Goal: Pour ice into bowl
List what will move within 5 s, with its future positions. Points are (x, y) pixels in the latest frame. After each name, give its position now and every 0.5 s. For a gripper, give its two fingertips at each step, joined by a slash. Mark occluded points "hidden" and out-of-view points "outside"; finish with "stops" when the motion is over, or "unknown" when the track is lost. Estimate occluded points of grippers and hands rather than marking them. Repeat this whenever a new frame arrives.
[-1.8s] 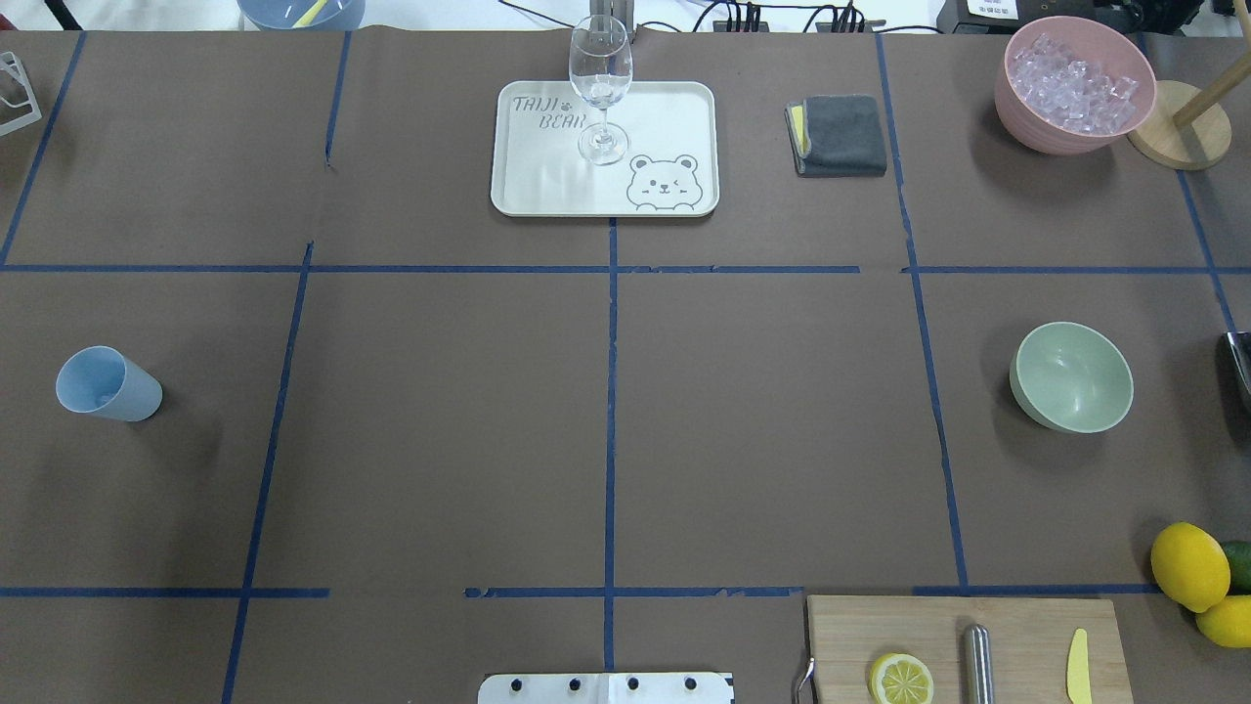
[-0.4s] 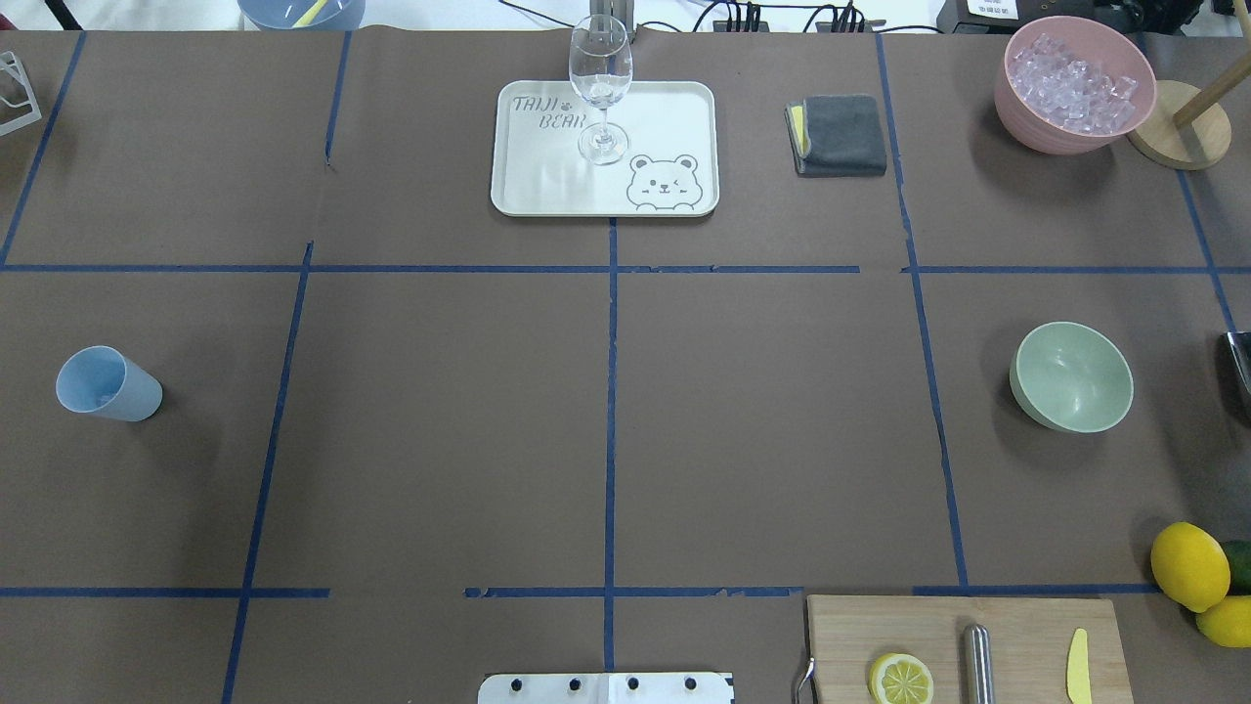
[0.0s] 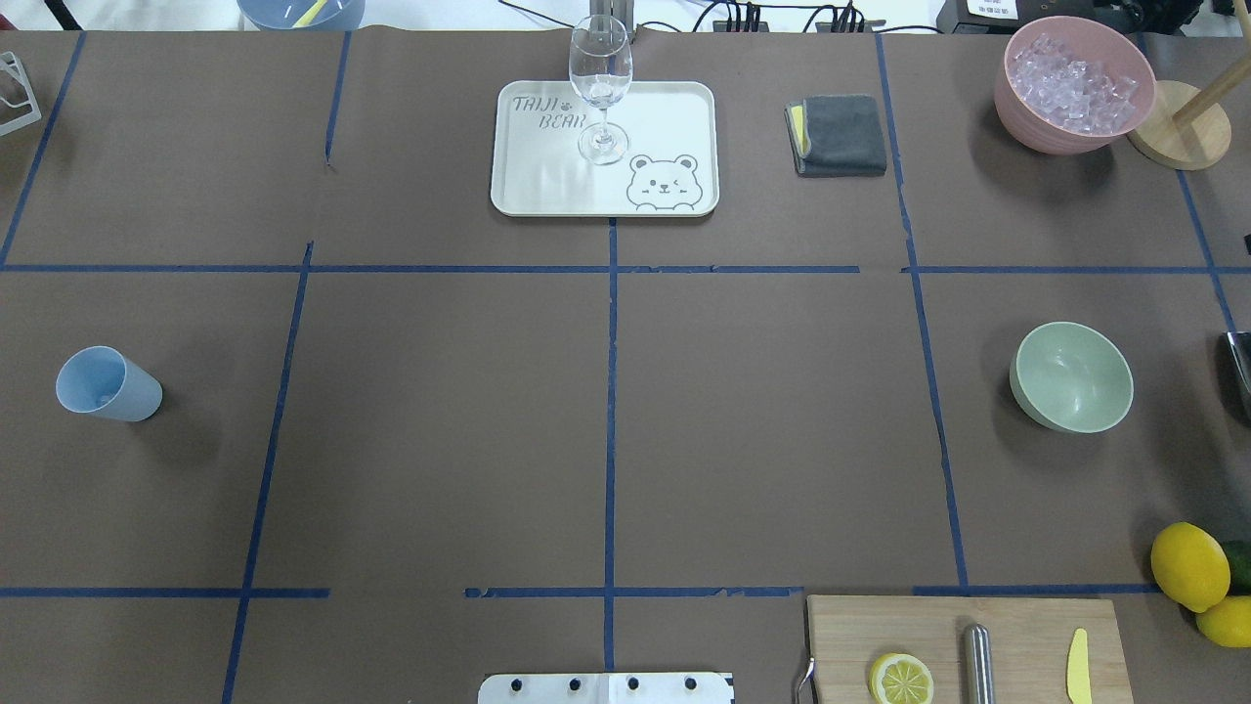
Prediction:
green bowl: (1071, 377) (1071, 377) (1071, 377) (1071, 377) (1055, 375) (1010, 365) (858, 322) (668, 349) (564, 361) (481, 372) (462, 375)
robot's left gripper: outside outside outside outside outside/(41, 348) outside/(60, 357) outside/(65, 379) outside/(44, 386) (15, 434)/(94, 428) (9, 421)/(90, 416) (35, 409)/(113, 405)
robot's right gripper: (1182, 256)/(1247, 269) (1078, 326)/(1140, 340) (1100, 373)/(1163, 387) (1085, 386)/(1139, 395) (1092, 392)/(1099, 393) (1032, 361)/(1035, 362) (893, 325)/(896, 326) (719, 374)/(723, 375) (599, 389)/(603, 390) (534, 387)/(538, 388) (516, 389)/(520, 389)

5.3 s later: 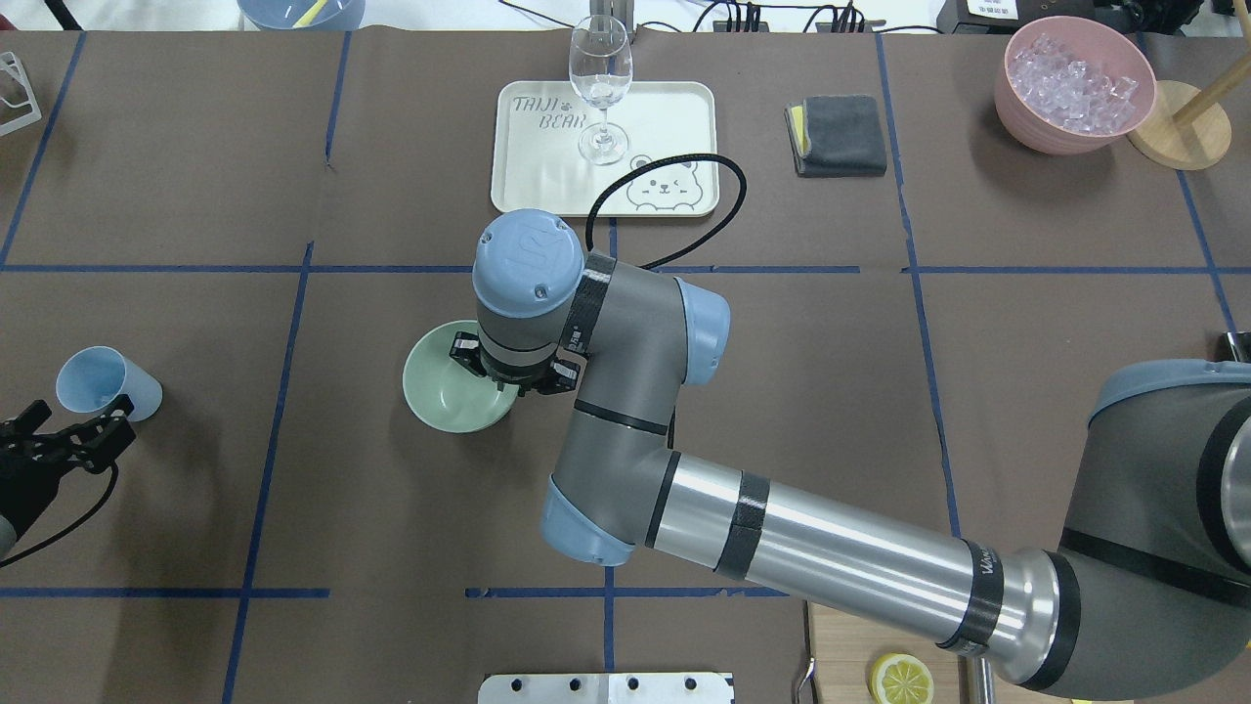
light blue cup: (107, 385) (107, 385) (107, 385) (107, 385) (107, 385) (107, 385) (110, 383) (125, 374) (153, 358) (223, 349) (289, 341)
robot's left gripper: (48, 404)/(125, 400) (65, 399)/(142, 395) (71, 397)/(147, 393) (88, 396)/(159, 392) (90, 396)/(160, 393) (91, 396)/(159, 394) (92, 396)/(158, 395) (101, 386)/(155, 386) (124, 364)/(180, 370) (206, 358)/(260, 372) (280, 347)/(334, 365)
robot's right gripper: (508, 384)/(519, 387) (461, 355)/(526, 375) (462, 335)/(539, 360) (497, 327)/(573, 352) (519, 324)/(595, 349) (565, 333)/(642, 356) (629, 351)/(707, 367) (682, 354)/(761, 366) (725, 360)/(803, 369) (752, 368)/(830, 376) (755, 369)/(833, 376)

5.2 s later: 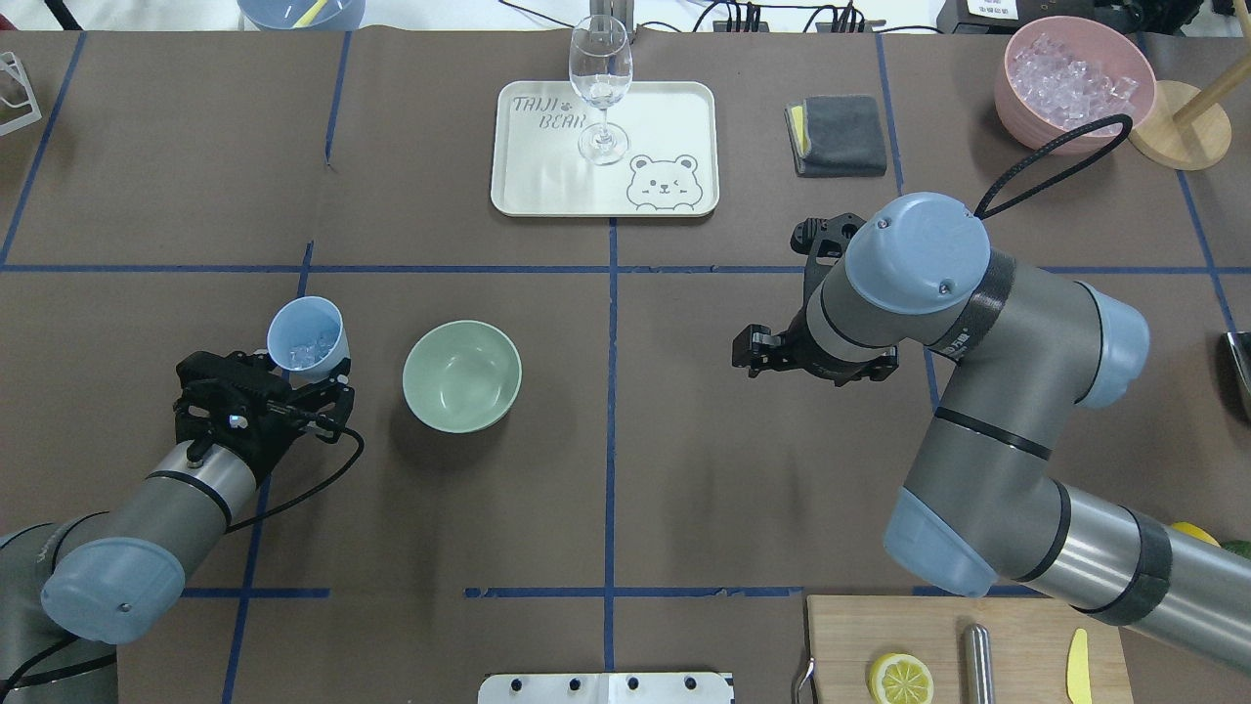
light blue cup: (307, 338) (282, 298) (298, 295) (328, 307) (339, 307) (332, 298) (346, 302) (360, 306) (361, 303) (356, 301) (351, 300)
small pile of ice cubes: (309, 356) (284, 310) (294, 300) (318, 307) (331, 307) (338, 305) hidden hidden hidden hidden (467, 385)
robot's left gripper: (289, 342)/(343, 360) (255, 289)/(316, 306) (255, 287)/(315, 311) (295, 291)/(345, 318) (302, 283)/(340, 314) (298, 273)/(323, 305) (316, 278)/(334, 309) (337, 280)/(346, 310) (342, 277)/(341, 306) (335, 276)/(329, 302) (333, 276)/(326, 301)
robot's right gripper: (755, 368)/(833, 376) (755, 366)/(834, 374) (752, 364)/(830, 372) (748, 363)/(826, 371) (746, 363)/(824, 372) (744, 362)/(822, 370) (741, 362)/(819, 370) stops

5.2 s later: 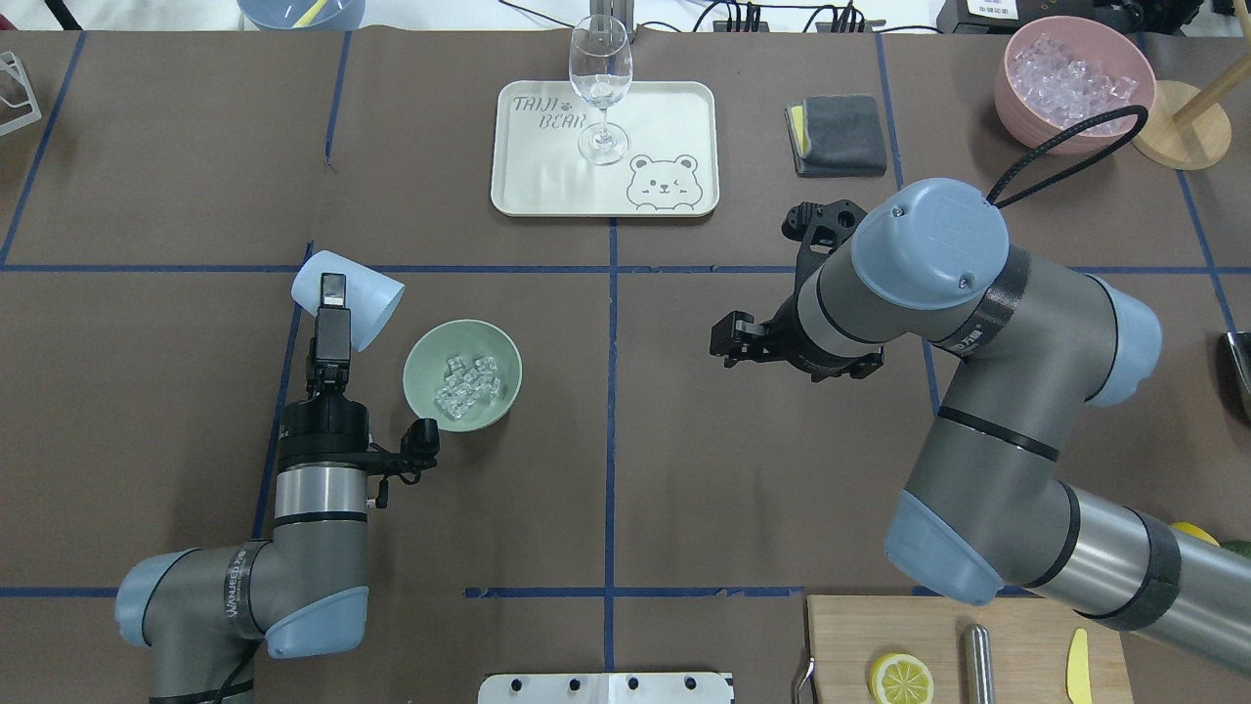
light blue cup: (350, 299) (355, 294) (378, 301) (387, 323) (350, 327) (244, 333) (190, 343) (147, 354) (105, 348) (83, 352) (69, 353)
robot's left gripper: (333, 275)/(326, 300) (329, 265)/(328, 292) (359, 271)/(360, 308) (363, 293)/(381, 339) (311, 304)/(351, 349) (175, 320)/(229, 359) (133, 343)/(187, 377) (138, 365)/(189, 386) (101, 357)/(152, 367) (71, 366)/(122, 370) (63, 364)/(113, 364)

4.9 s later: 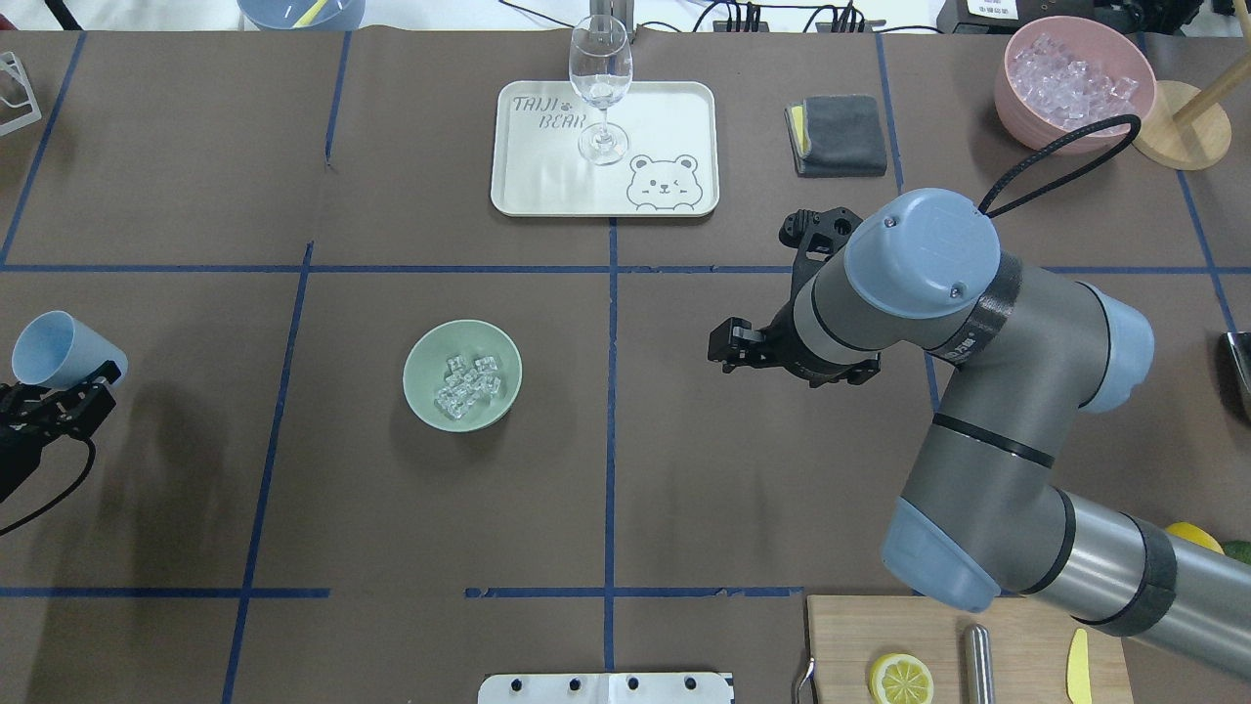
light blue cup: (66, 354) (77, 350) (82, 350) (91, 355) stops
robot's left gripper: (64, 366)/(113, 367) (73, 358)/(124, 358) (77, 359)/(128, 360) (79, 361)/(130, 361) (66, 366)/(137, 367) (76, 379)/(146, 382) (43, 396)/(115, 401) (12, 427)/(83, 439) (17, 455)/(88, 473) (18, 368)/(99, 395) outside/(77, 326)
robot's right gripper: (730, 364)/(809, 377) (729, 364)/(808, 377) (729, 364)/(808, 377) (729, 364)/(808, 376) (729, 364)/(808, 376) (729, 363)/(808, 376) (729, 364)/(808, 376) (724, 364)/(803, 377) (666, 351)/(745, 363) (600, 335)/(678, 347) (519, 311)/(593, 325)

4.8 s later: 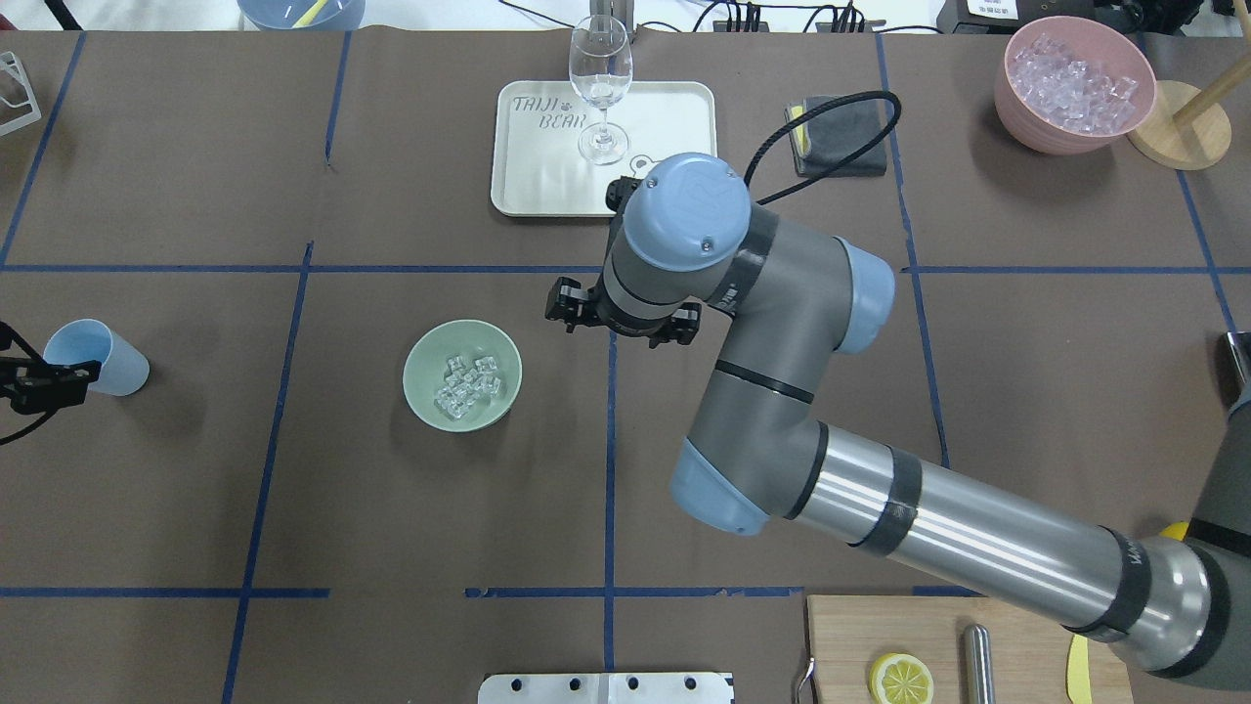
green bowl: (461, 375) (461, 375) (461, 375) (461, 375) (465, 377) (550, 361) (772, 321) (985, 324) (1063, 359) (1087, 370) (1093, 374)
small pile of ice cubes: (467, 385) (467, 385) (467, 385) (467, 385) (471, 389) (550, 372) (762, 334) (967, 338) (1044, 374) (1067, 384) (1073, 387)
robot's left gripper: (8, 324)/(89, 356) outside/(51, 298) outside/(23, 240) outside/(25, 209) outside/(8, 193) outside outside outside stops
robot's right gripper: (560, 320)/(635, 334) (483, 320)/(557, 332) (470, 366)/(541, 374) (493, 378)/(530, 382) (520, 384)/(524, 384) (609, 371)/(613, 372) (821, 326)/(825, 327) (1029, 319)/(1033, 319) (1113, 359)/(1117, 359) (1134, 368)/(1138, 368) (1139, 371)/(1143, 370)

